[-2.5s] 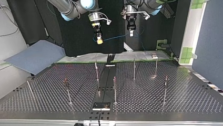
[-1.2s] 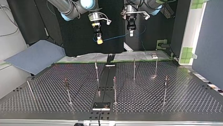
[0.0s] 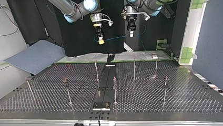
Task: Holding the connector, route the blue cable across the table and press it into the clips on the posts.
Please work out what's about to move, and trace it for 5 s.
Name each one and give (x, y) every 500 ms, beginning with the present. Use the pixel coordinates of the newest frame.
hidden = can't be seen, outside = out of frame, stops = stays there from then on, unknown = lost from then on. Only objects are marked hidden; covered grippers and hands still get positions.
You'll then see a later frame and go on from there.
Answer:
blue cable with connector: (130, 36) (130, 36) (132, 40) (134, 45) (136, 50) (143, 54) (150, 59) (153, 64) (154, 68) (154, 70) (154, 72)
robot's left gripper: (132, 36) (132, 36) (138, 37) (145, 44) (152, 48) (162, 53) (173, 61) (178, 71) (179, 77) (178, 81) (179, 87)
robot's right gripper: (102, 42) (103, 39) (106, 44) (111, 51) (115, 57) (122, 61) (126, 68) (131, 72) (132, 75) (132, 78) (132, 80)

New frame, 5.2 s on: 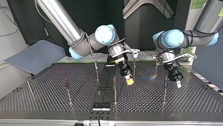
robot's left gripper: (180, 87) (180, 85) (179, 80) (173, 71) (170, 66) (159, 69) (157, 78) (155, 86) (153, 85) (153, 83) (152, 74)
robot's right gripper: (131, 80) (130, 81) (127, 80) (126, 80) (125, 79) (125, 79) (124, 80) (124, 80) (124, 80) (124, 79) (121, 72)

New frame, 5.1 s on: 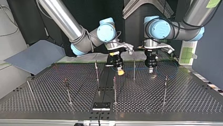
blue cable with connector: (153, 68) (151, 61) (151, 59) (151, 59) (150, 60) (149, 61) (149, 62) (148, 62) (148, 61) (148, 60) (147, 59)
robot's left gripper: (151, 72) (150, 64) (146, 61) (145, 59) (145, 62) (143, 65) (144, 73) (146, 72) (146, 68) (144, 63) (137, 60)
robot's right gripper: (121, 70) (118, 65) (119, 62) (119, 59) (117, 59) (114, 61) (111, 65) (109, 66) (109, 66) (107, 67) (106, 67)

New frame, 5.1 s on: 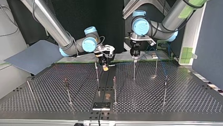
blue cable with connector: (146, 58) (146, 59) (146, 59) (146, 59) (146, 60) (146, 60) (145, 62) (143, 66) (141, 68) (140, 71) (138, 74)
robot's left gripper: (134, 60) (128, 63) (126, 64) (126, 68) (126, 69) (126, 68) (127, 71) (130, 74) (133, 78) (126, 80) (127, 87)
robot's right gripper: (106, 67) (105, 67) (105, 68) (105, 68) (105, 68) (105, 68) (102, 73) (98, 75) (93, 78) (92, 77) (89, 80)

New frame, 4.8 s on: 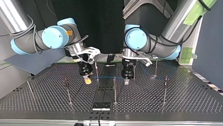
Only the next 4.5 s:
blue cable with connector: (139, 72) (137, 76) (136, 77) (134, 77) (134, 75) (133, 72) stops
robot's left gripper: (127, 84) (126, 91) (131, 94) (129, 91) (127, 85) (126, 76) (112, 72) (103, 74) (102, 81) (100, 84)
robot's right gripper: (90, 79) (87, 82) (83, 87) (81, 87) (81, 87) (81, 88) (76, 88) stops

